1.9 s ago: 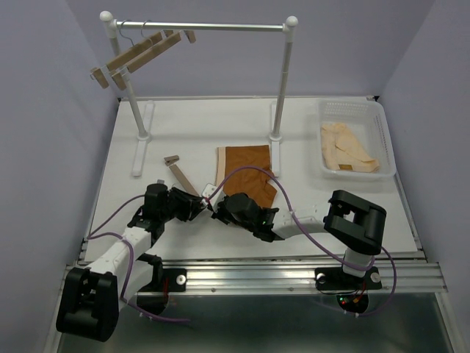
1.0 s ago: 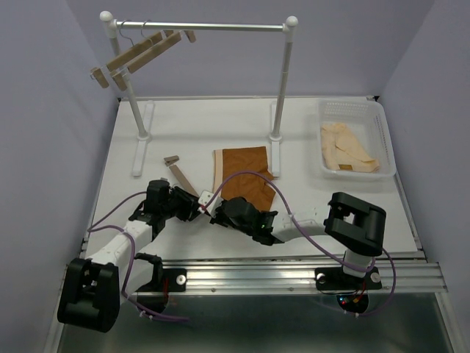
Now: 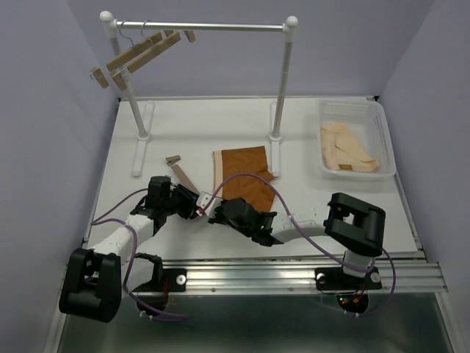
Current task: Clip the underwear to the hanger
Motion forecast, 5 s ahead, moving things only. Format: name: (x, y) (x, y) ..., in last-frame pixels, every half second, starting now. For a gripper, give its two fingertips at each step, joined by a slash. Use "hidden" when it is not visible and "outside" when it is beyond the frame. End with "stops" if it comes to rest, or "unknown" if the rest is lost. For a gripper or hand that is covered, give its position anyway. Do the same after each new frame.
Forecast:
wooden clip hanger: (189, 187) (189, 187) (187, 186) (186, 188) (184, 190) (184, 190) (184, 190) (185, 190) (190, 188) (198, 182) (200, 180)
robot's left gripper: (208, 207)/(210, 201) (208, 207)/(210, 201) (204, 216)/(212, 197) (196, 214)/(206, 193) (182, 213)/(194, 192) (162, 205)/(173, 184) (162, 176)/(176, 162) (175, 180)/(185, 174) (182, 173)/(189, 170) (192, 161)/(199, 159) (194, 165)/(202, 163)
robot's right gripper: (212, 201)/(212, 201) (210, 204)/(210, 204) (211, 203)/(211, 203) (209, 219)/(217, 204) (217, 205)/(234, 186) (226, 194)/(245, 179) (233, 183)/(252, 170) (234, 185)/(254, 173) (237, 183)/(256, 175) (239, 177)/(248, 173) (235, 174)/(244, 169)

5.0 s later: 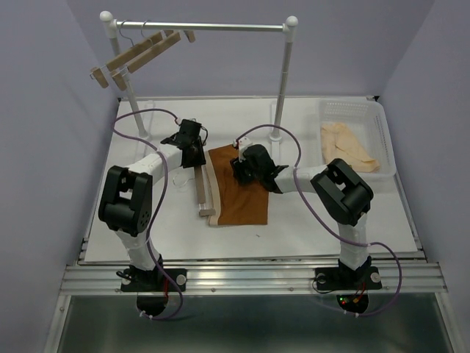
brown underwear with beige waistband: (238, 186) (240, 185) (241, 188) (242, 188) (244, 192) (247, 194) (249, 195) (252, 199) (254, 199) stops
wooden clip hanger: (200, 180) (204, 173) (205, 172) (203, 175) (206, 181) (213, 181) (216, 184) (221, 190) (225, 191) (226, 192) (228, 194)
robot's left gripper: (194, 165)/(202, 163) (201, 156)/(208, 155) (204, 157)/(212, 157) (199, 159)/(206, 158) (201, 166)/(209, 164) (209, 166)/(216, 164) (213, 167)/(220, 165) (205, 165)/(226, 161) (198, 159)/(214, 156) (209, 152)/(221, 153) (216, 153)/(223, 153)
robot's right gripper: (235, 174)/(243, 169) (236, 177)/(245, 170) (235, 180)/(247, 171) (236, 175)/(251, 166) (226, 158)/(246, 154) (217, 145)/(230, 147) (215, 144)/(219, 145) (218, 149)/(218, 149) (220, 152)/(221, 152) (219, 149)/(219, 149) (221, 152)/(221, 152)

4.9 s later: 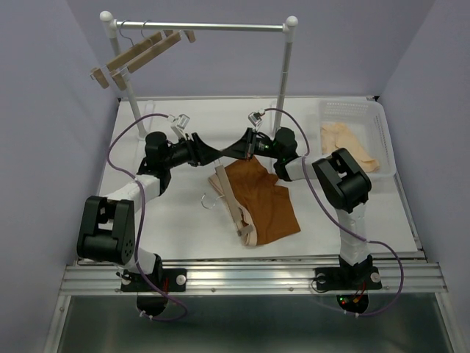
robot's right gripper: (221, 152)/(221, 152) (222, 153)/(222, 153) (224, 150)/(224, 151) (224, 149)/(224, 149) (225, 149)/(225, 149) (225, 149)/(225, 149) (225, 151)/(225, 151) (232, 144)/(234, 147) (238, 143)/(245, 144) (228, 155)/(233, 153) (223, 185)/(228, 182)

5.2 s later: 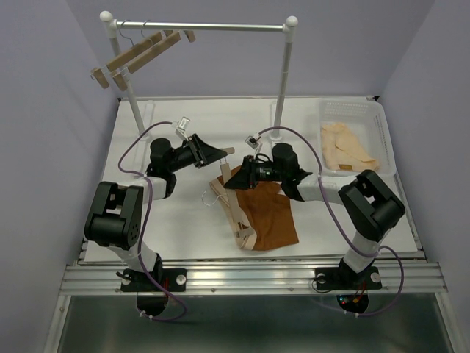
wooden clip hanger: (231, 193) (230, 192) (230, 192) (229, 193) (228, 193) (226, 193) (223, 202) (222, 202) (220, 199) stops
robot's left gripper: (224, 154)/(226, 152) (223, 153)/(227, 149) (226, 154)/(231, 151) (228, 155)/(232, 153) (228, 154)/(230, 154) (225, 154)/(227, 154) (220, 164)/(221, 163) (218, 166)/(219, 165) (217, 166)/(219, 165) (218, 160)/(221, 160) (219, 163)/(222, 162)
robot's right gripper: (224, 186)/(225, 185) (224, 185)/(225, 185) (223, 186)/(223, 185) (223, 186)/(223, 186) (223, 186)/(223, 186) (225, 186)/(231, 182) (241, 186)/(252, 182) (226, 175)/(232, 174) (241, 167)/(247, 168) (241, 166)/(248, 162) (231, 164)/(234, 156)

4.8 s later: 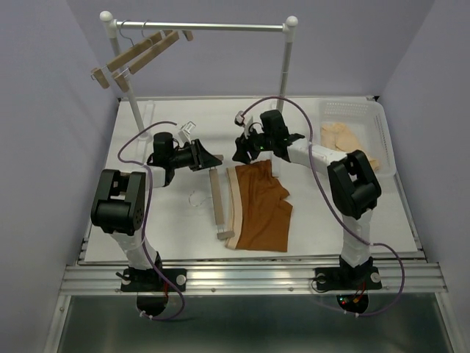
brown underwear with beige waistband: (258, 207) (258, 208) (258, 212) (257, 210) (257, 205) (257, 203) (258, 203) (258, 203) (258, 203) (257, 200) (255, 197)
robot's left gripper: (219, 163)/(222, 162) (220, 164)/(222, 163) (219, 164)/(222, 164) (220, 165)/(222, 164) (222, 164)/(224, 164) (225, 165)/(228, 165) (226, 164)/(228, 164) (226, 164)/(228, 164) (227, 164)/(230, 164) (228, 165)/(230, 165) (226, 166)/(235, 167)
robot's right gripper: (232, 160)/(237, 152) (229, 173)/(232, 164) (229, 170)/(229, 170) (236, 159)/(236, 159) (233, 153)/(233, 153) (232, 153)/(232, 153) (235, 152)/(235, 152) (233, 153)/(233, 153) (231, 154)/(231, 154) (230, 154)/(230, 154) (231, 150)/(231, 150)

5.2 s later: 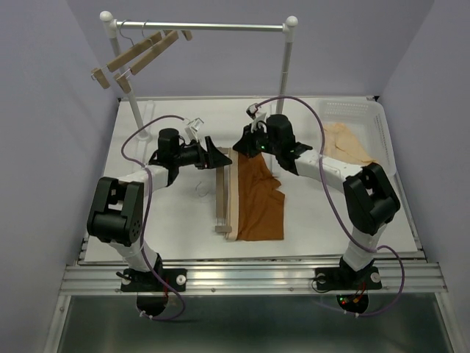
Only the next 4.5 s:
brown underwear with beige waistband: (254, 196) (253, 198) (253, 198) (256, 197) (255, 190) (244, 180) (243, 176) (236, 172) (226, 153) (234, 118)
wooden clip hanger: (220, 190) (223, 190) (223, 190) (225, 189) (225, 183) (216, 176) (221, 167) (219, 163) (222, 136) (236, 93)
robot's left gripper: (221, 161)/(231, 160) (198, 161)/(214, 157) (196, 189)/(210, 183) (201, 188)/(207, 186) (202, 180)/(202, 180) (199, 174)/(199, 174) (207, 165)/(207, 165) (210, 164)/(210, 164) (195, 146)/(215, 138) (174, 146)/(193, 135)
robot's right gripper: (232, 147)/(232, 147) (238, 149)/(238, 149) (238, 148)/(238, 148) (239, 151)/(239, 151) (236, 153)/(243, 148) (227, 171)/(242, 158) (216, 198)/(228, 183) (221, 190)/(225, 187) (215, 169)/(221, 167) (226, 116)/(231, 118)

